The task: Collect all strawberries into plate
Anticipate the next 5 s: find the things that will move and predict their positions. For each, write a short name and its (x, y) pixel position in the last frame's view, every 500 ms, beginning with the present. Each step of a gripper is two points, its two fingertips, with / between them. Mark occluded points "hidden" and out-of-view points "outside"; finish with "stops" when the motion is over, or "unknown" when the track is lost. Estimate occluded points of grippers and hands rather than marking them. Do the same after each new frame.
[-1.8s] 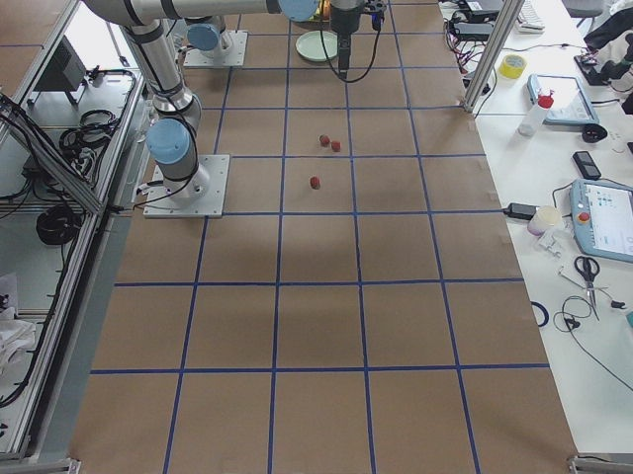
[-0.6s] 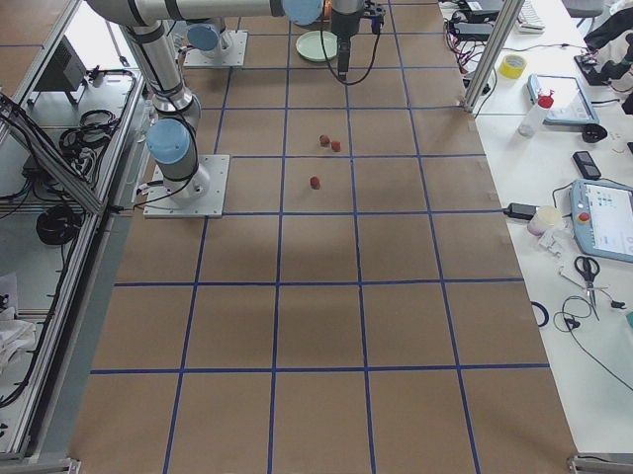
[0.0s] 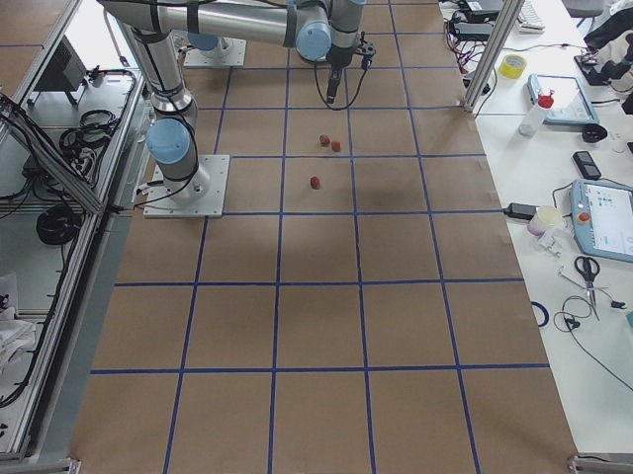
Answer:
red strawberry: (324, 140) (324, 140) (324, 140) (324, 140) (324, 140) (323, 125) (320, 106) (318, 88) (316, 77) (312, 77) (308, 77)
robot's right gripper: (333, 85)/(329, 102) (324, 115)/(313, 130) (329, 125)/(315, 138) (333, 132)/(318, 144) (330, 135)/(318, 145) (327, 137)/(322, 142) (325, 109)/(321, 114) (322, 83)/(318, 89) (322, 77)/(318, 82) (323, 75)/(314, 86) (338, 87)/(330, 98)

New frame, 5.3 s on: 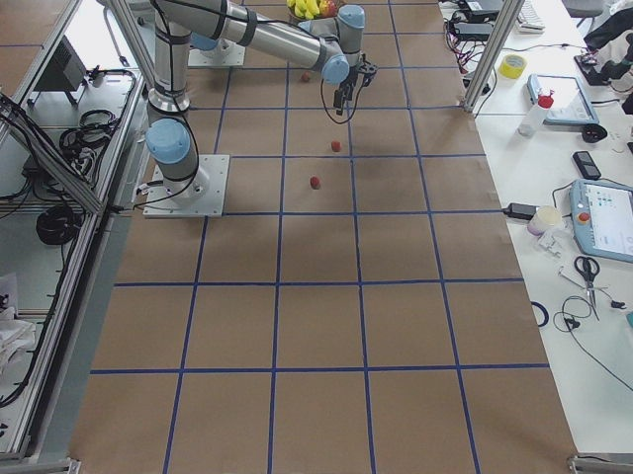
red strawberry: (335, 146) (335, 146) (335, 146) (335, 146) (333, 134) (330, 114) (326, 95) (324, 86) (324, 87) hidden hidden
robot's right gripper: (348, 100)/(339, 113) (347, 129)/(339, 145) (342, 135)/(334, 152) (339, 138)/(332, 153) (338, 144)/(335, 150) (332, 117)/(330, 124) (324, 87)/(323, 93) (324, 80)/(322, 88) (328, 76)/(321, 93) (338, 96)/(330, 111) (337, 127)/(331, 142)

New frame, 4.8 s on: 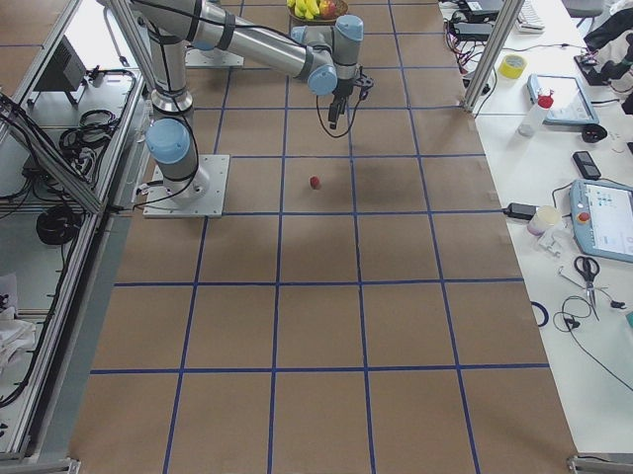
red strawberry: (315, 183) (315, 183) (315, 183) (316, 177) (319, 166) (321, 155) (316, 122) (311, 89) stops
robot's right gripper: (340, 113)/(333, 128) (329, 145)/(325, 161) (317, 168)/(315, 187) (315, 172)/(313, 191) (315, 179)/(314, 187) (321, 156)/(320, 162) (320, 108)/(318, 115) (312, 86)/(310, 92) (309, 89)/(307, 95) (316, 77)/(309, 94) (331, 75)/(324, 92)

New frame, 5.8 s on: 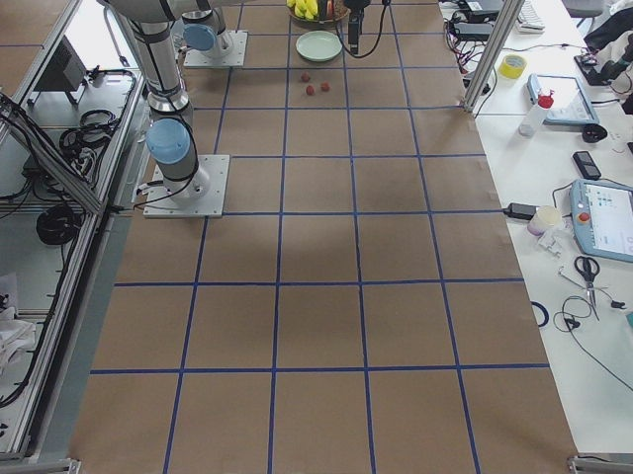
red strawberry: (306, 77) (306, 77) (306, 77) (306, 77) (306, 77) (306, 77) (306, 77) (317, 64) (322, 55) (323, 48) (323, 42)
robot's left gripper: (318, 19)/(319, 31) (309, 47)/(310, 60) (309, 55)/(309, 69) (308, 60)/(307, 75) (307, 65)/(306, 79) (306, 69)/(305, 83) (306, 74)/(305, 81) (313, 66)/(313, 71) (325, 33)/(326, 38) (320, 26)/(321, 30) (321, 32)/(321, 37)

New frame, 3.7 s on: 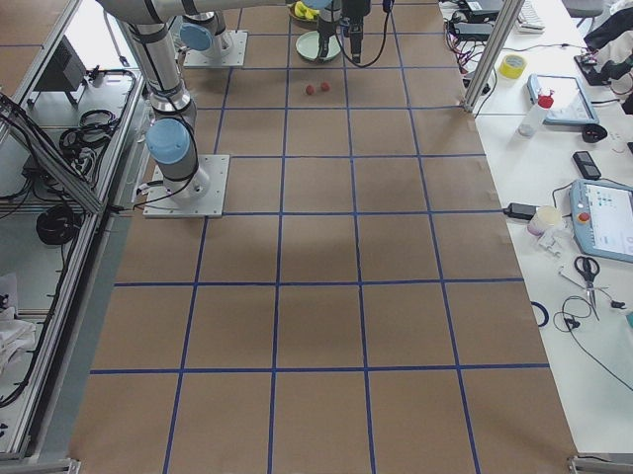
red strawberry: (321, 59) (322, 53) (323, 46) (323, 40) (323, 39) (323, 39) (323, 39) hidden hidden hidden hidden
red strawberry: (324, 87) (324, 87) (324, 87) (324, 87) (324, 87) (324, 87) (324, 87) (325, 86) (326, 84) (327, 83) (328, 72)
robot's left gripper: (318, 57)/(319, 63) (324, 27)/(325, 31) (320, 27)/(320, 32) (321, 34)/(322, 38) (327, 24)/(329, 36) (333, 27)/(336, 39) (330, 45)/(334, 58) (327, 66)/(331, 76) (324, 76)/(327, 86) (323, 83)/(324, 88) (330, 71)/(332, 75)

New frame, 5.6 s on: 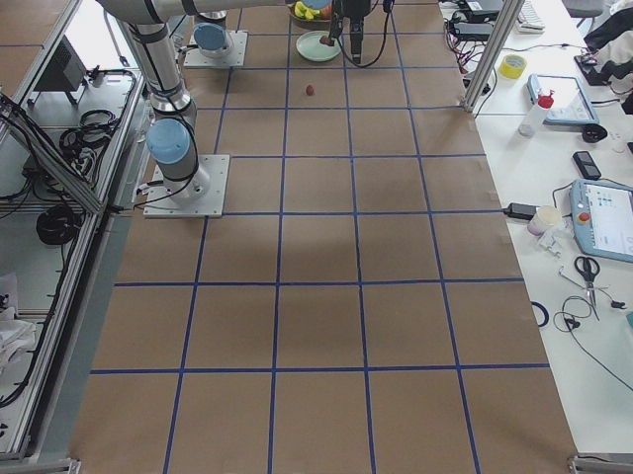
red strawberry: (330, 42) (319, 42) (308, 42) stops
red strawberry: (310, 90) (310, 90) (310, 90) (310, 90) (310, 90) (310, 90) (310, 90) (315, 85) (321, 78) (327, 58) (331, 39)
robot's left gripper: (328, 42)/(329, 46) (320, 35)/(321, 42) (327, 30)/(330, 42) (325, 43)/(330, 55) (317, 63)/(322, 76) (308, 76)/(314, 89) (306, 84)/(310, 94) (306, 89)/(309, 94) (315, 82)/(317, 86) (331, 49)/(333, 54) (327, 39)/(328, 43)

